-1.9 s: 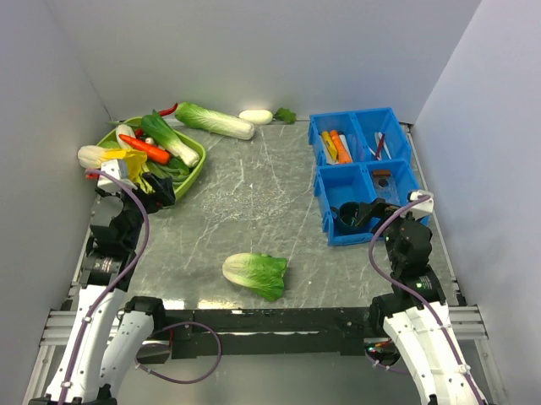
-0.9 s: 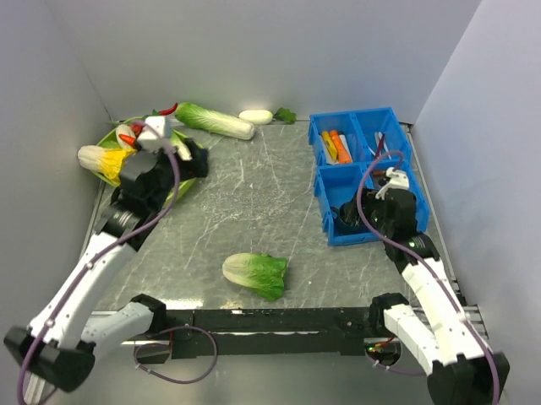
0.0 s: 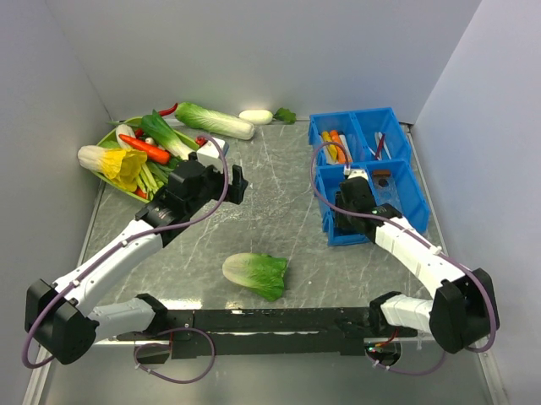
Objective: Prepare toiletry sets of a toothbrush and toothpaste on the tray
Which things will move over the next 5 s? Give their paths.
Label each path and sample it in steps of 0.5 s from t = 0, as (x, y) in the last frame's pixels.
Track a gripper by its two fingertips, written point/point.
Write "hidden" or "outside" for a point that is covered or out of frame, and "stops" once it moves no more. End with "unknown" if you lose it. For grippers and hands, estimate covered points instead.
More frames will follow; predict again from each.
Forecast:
dark green mug: (348, 217) (348, 216) (348, 215) (351, 211) (344, 212) (320, 228) (298, 244) (298, 248) (296, 251) (292, 247) (291, 241)
robot's left gripper: (219, 173)/(247, 182) (220, 173)/(248, 183) (222, 175)/(249, 185) (229, 177)/(255, 189) (252, 186)/(270, 209) (275, 212)/(283, 239) (285, 228)/(287, 248) (286, 240)/(286, 241) (286, 239)/(286, 242) (278, 237)/(278, 240) (276, 237)/(277, 240)
robot's right gripper: (339, 220)/(350, 219) (338, 222)/(347, 222) (342, 220)/(342, 220) (346, 214)/(346, 214) (337, 203)/(337, 203) (298, 237)/(298, 237) (294, 244)/(294, 244) (295, 248)/(295, 248) (292, 248)/(295, 244) (292, 238)/(307, 222) (299, 227)/(315, 219)

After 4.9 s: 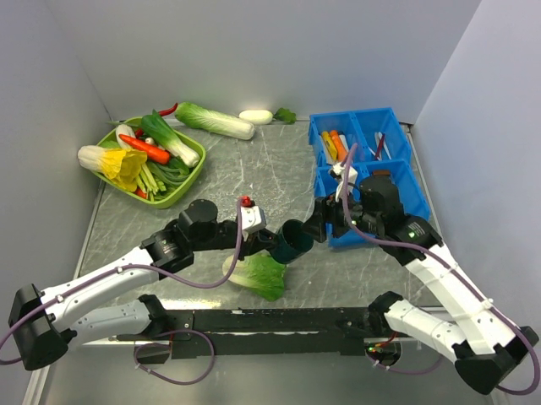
dark green mug: (291, 241) (290, 241) (290, 240) (287, 235) (272, 214) (250, 201) (245, 203) (241, 199) (233, 192) (223, 192) (220, 193)
robot's left gripper: (276, 238)/(277, 241) (275, 237)/(276, 241) (275, 237)/(276, 241) (268, 214)/(280, 244) (225, 183)/(252, 194) (220, 194)/(244, 195) (226, 206)/(243, 206) (231, 203)/(232, 203) (222, 196)/(223, 196) (211, 192)/(211, 192) (208, 196)/(208, 196)
robot's right gripper: (301, 227)/(317, 218) (298, 233)/(310, 226) (300, 231)/(300, 230) (306, 226)/(306, 226) (290, 211)/(290, 211) (266, 193)/(266, 193) (261, 199)/(261, 199) (258, 201)/(258, 201) (248, 205)/(266, 204) (294, 191)/(316, 193) (317, 194)/(340, 196)

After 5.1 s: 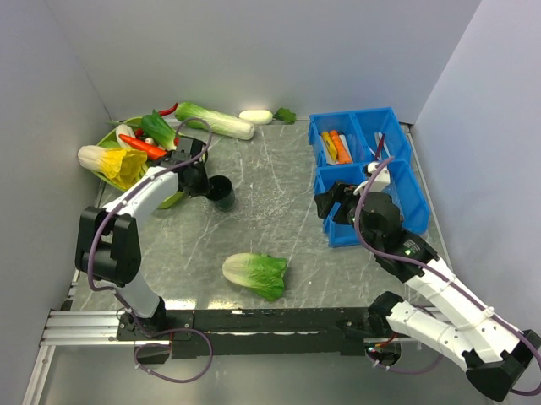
dark green mug: (220, 193) (213, 195) (211, 195) (211, 195) (211, 197) (210, 199) stops
robot's left gripper: (206, 193)/(206, 193) (200, 196)/(201, 196) (199, 196)/(199, 196) (198, 197)/(199, 196) (197, 197)/(198, 197) (197, 200)/(197, 200) (197, 201)/(197, 201) (196, 202)/(200, 201) (194, 201)/(203, 197) (193, 195)/(207, 190) (173, 178)/(201, 171)
robot's right gripper: (317, 195)/(340, 198) (317, 198)/(340, 200) (318, 198)/(341, 200) (317, 198)/(340, 200) (316, 199)/(339, 201) (315, 200)/(338, 201) (315, 200)/(337, 202) (314, 200)/(337, 202) (314, 200)/(337, 202) (316, 200)/(339, 201) (330, 202)/(355, 204)

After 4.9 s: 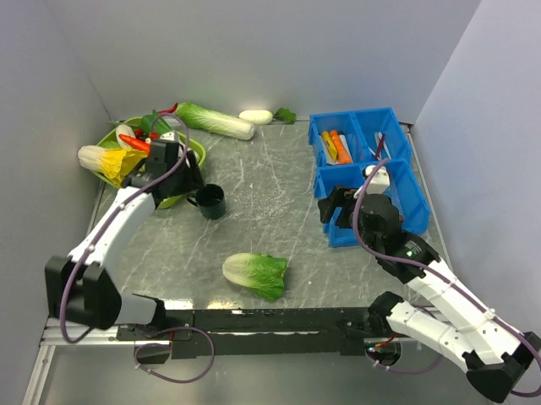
clear tray with brown wooden ends: (387, 199) (387, 199) (387, 199) (387, 199) (387, 199) (388, 199) (388, 198) (387, 197) (389, 194) (392, 190) (390, 183)
robot's left gripper: (183, 189)/(204, 182) (173, 156)/(203, 153) (174, 156)/(203, 155) (175, 155)/(205, 155) (179, 156)/(208, 156) (181, 159)/(209, 159) (182, 159)/(210, 159) (185, 162)/(213, 163) (188, 164)/(215, 165) (188, 164)/(215, 165) (192, 165)/(219, 166)
robot's right gripper: (320, 201)/(344, 202) (358, 194)/(381, 199) (385, 194)/(404, 202) (390, 185)/(408, 192) (386, 193)/(404, 199) (387, 194)/(402, 199) (390, 196)/(399, 198) (389, 196)/(397, 198) (390, 195)/(398, 197) (396, 188)/(404, 190) (401, 180)/(410, 182)

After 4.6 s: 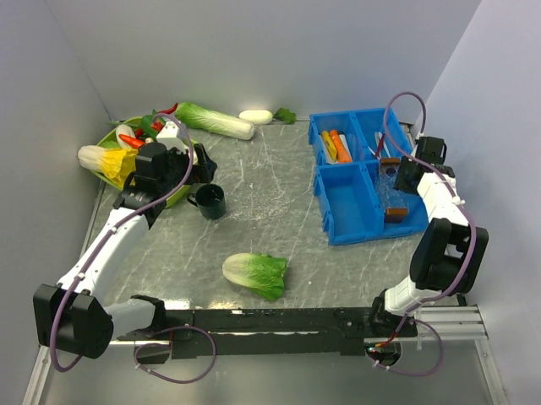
clear tray with brown wooden ends: (392, 190) (390, 183) (388, 175) (386, 168) (366, 169) (340, 177) (316, 189) (293, 195) (275, 200) (272, 203) (270, 206)
robot's left gripper: (188, 164)/(216, 165) (193, 165)/(220, 166) (199, 166)/(225, 169) (201, 167)/(228, 170) (207, 169)/(233, 173) (220, 175)/(244, 182) (230, 176)/(252, 185) (238, 178)/(260, 191) (233, 176)/(257, 189) stops
robot's right gripper: (397, 188)/(405, 190) (401, 179)/(409, 182) (401, 168)/(408, 170) (391, 167)/(398, 169) (371, 168)/(378, 169) (347, 173)/(354, 173) (322, 185)/(328, 184) (292, 189)/(298, 186) (277, 195)/(283, 192) (273, 202)/(278, 198) (271, 203)/(277, 199)

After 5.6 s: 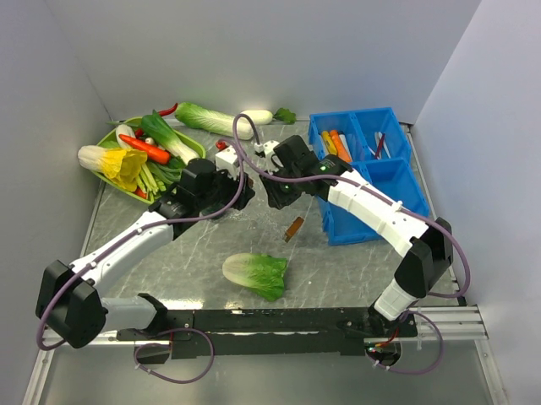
clear tray with brown wooden ends: (270, 207) (268, 208) (265, 213) (260, 216) (257, 214) (255, 210) (253, 205) (250, 204) (248, 203) (250, 201) (254, 198)
robot's left gripper: (241, 185)/(254, 193) (245, 189)/(252, 193) (243, 194)/(250, 197) (237, 200)/(245, 202) (233, 198)/(242, 200) (228, 190)/(237, 192) (225, 189)/(234, 191) (223, 189)/(232, 190) (219, 190)/(228, 191) (219, 191)/(228, 191) (223, 186)/(235, 187)
robot's right gripper: (271, 204)/(276, 200) (270, 203)/(276, 200) (268, 207)/(273, 203) (265, 208)/(279, 201) (277, 203)/(294, 198) (280, 205)/(297, 205) (275, 206)/(289, 207) (275, 201)/(288, 202) (272, 201)/(283, 202) (273, 201)/(283, 202) (279, 196)/(289, 197)

